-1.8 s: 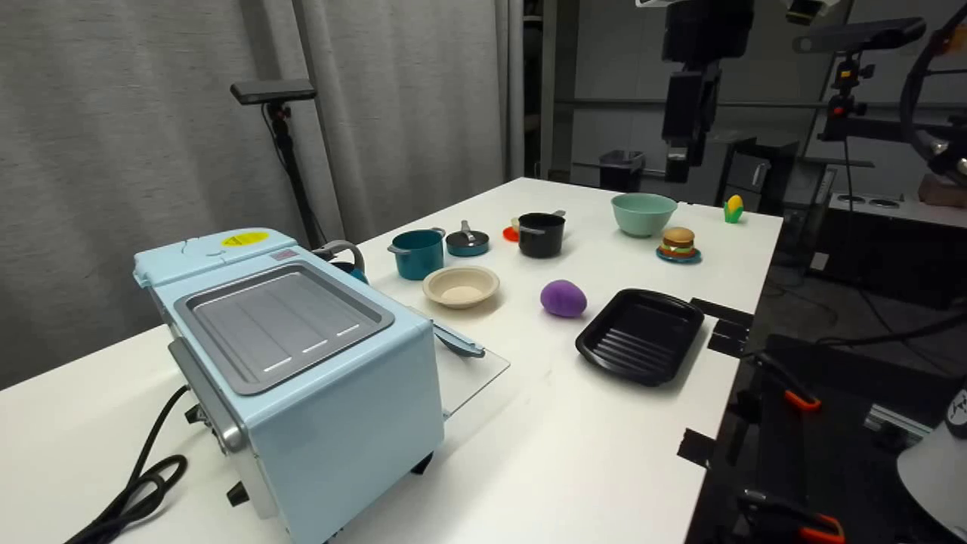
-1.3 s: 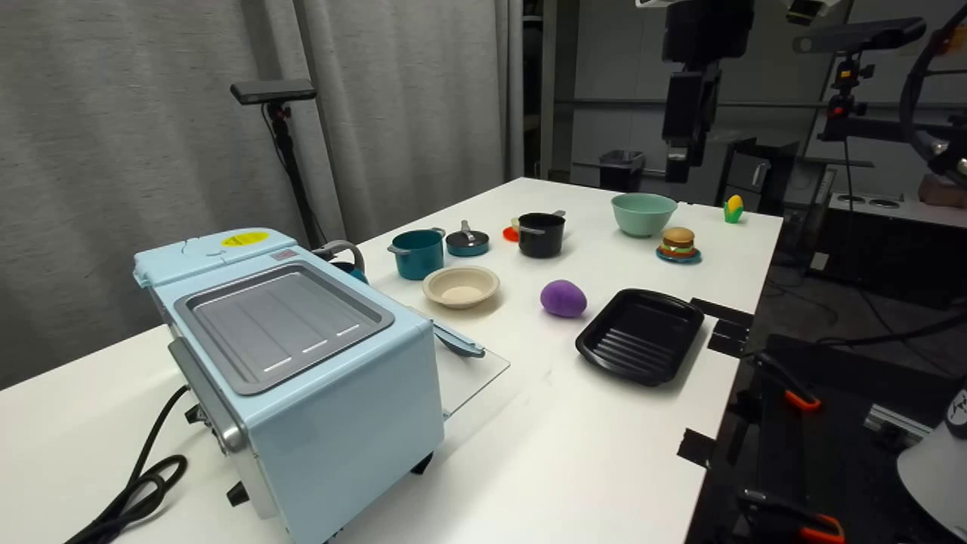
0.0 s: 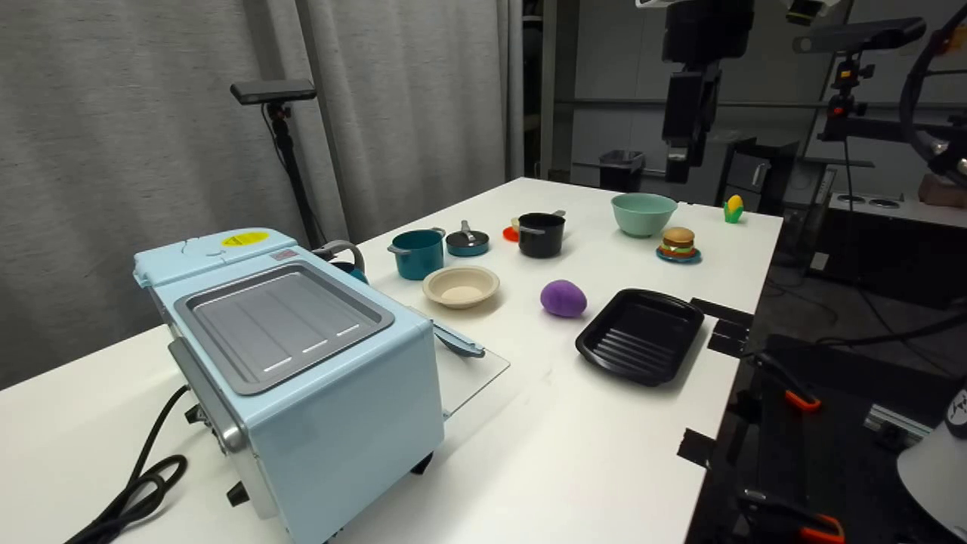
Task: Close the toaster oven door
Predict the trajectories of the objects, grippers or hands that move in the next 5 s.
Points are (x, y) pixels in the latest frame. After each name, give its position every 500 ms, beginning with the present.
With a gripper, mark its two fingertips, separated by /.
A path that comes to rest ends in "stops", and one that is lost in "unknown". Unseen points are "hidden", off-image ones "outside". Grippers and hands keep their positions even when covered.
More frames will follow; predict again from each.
gripper: (691, 164)/(676, 180) (703, 173)/(689, 189) (717, 186)/(708, 198) (716, 187)/(706, 199) (657, 180)/(643, 193) (584, 209)/(562, 224) (562, 221)/(538, 237) (555, 231)/(532, 248) (530, 266)/(506, 286) (517, 297)/(492, 319) (499, 311)/(471, 334)

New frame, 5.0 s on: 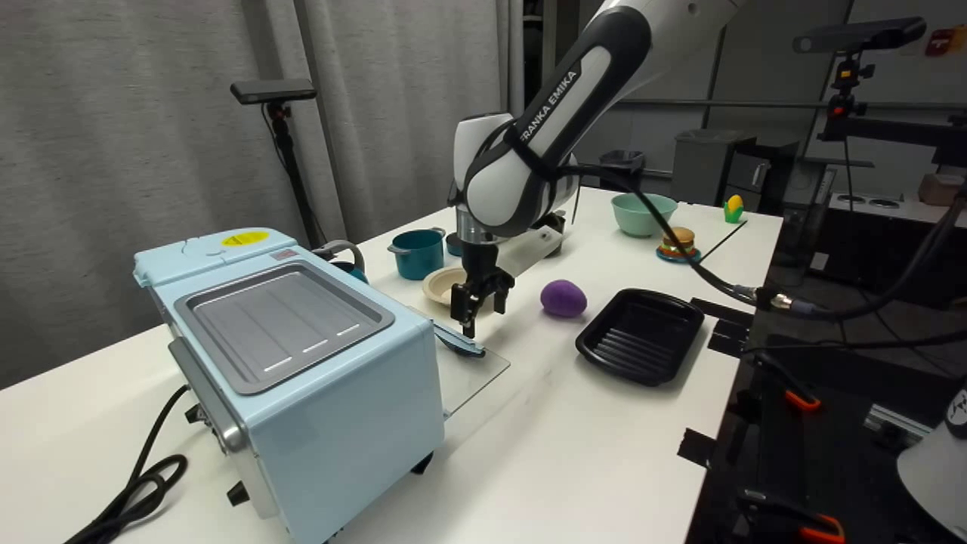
light blue toaster oven: (295, 376) (295, 376) (295, 376) (295, 376) (294, 377) (287, 382) (280, 386) (265, 392) (216, 403) (166, 413) (163, 414)
glass toaster oven door: (434, 358) (434, 358) (434, 358) (434, 358) (433, 359) (430, 365) (427, 370) (420, 381) (399, 410) (378, 439) (373, 437)
gripper: (499, 311)/(471, 334) (492, 308)/(464, 330) (488, 301)/(460, 321) (494, 299)/(469, 320) (494, 299)/(469, 321) (494, 302)/(471, 324) (493, 307)/(473, 330) (479, 338)/(461, 366) (463, 376)/(444, 417) (463, 377)/(443, 419) (461, 368)/(441, 409)

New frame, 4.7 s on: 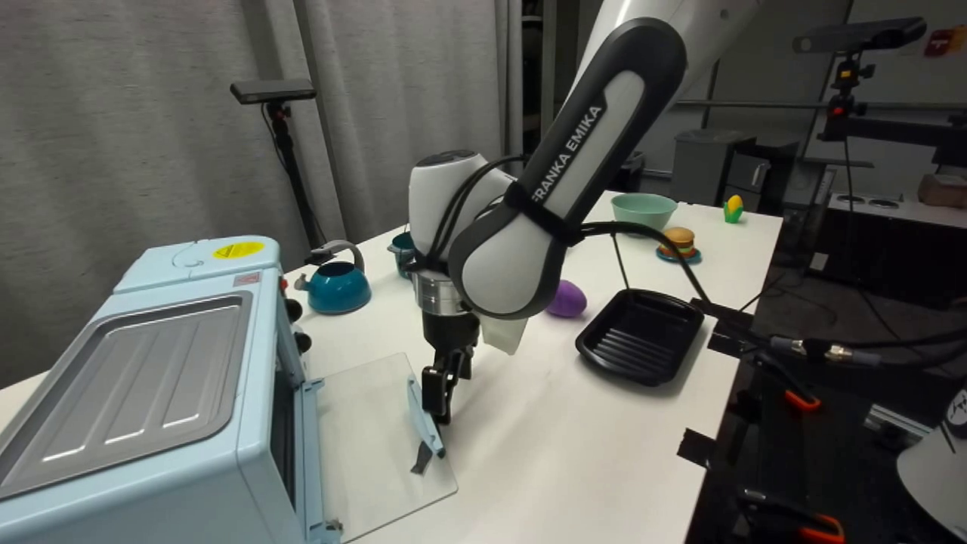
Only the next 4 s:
glass toaster oven door: (376, 441) (371, 433) (344, 429) (289, 431) stops
gripper: (462, 376)/(442, 418) (458, 355)/(438, 396) (448, 334)/(426, 373) (428, 325)/(403, 366) (420, 310)/(396, 349) (417, 284)/(395, 320) (423, 284)/(409, 318) stops

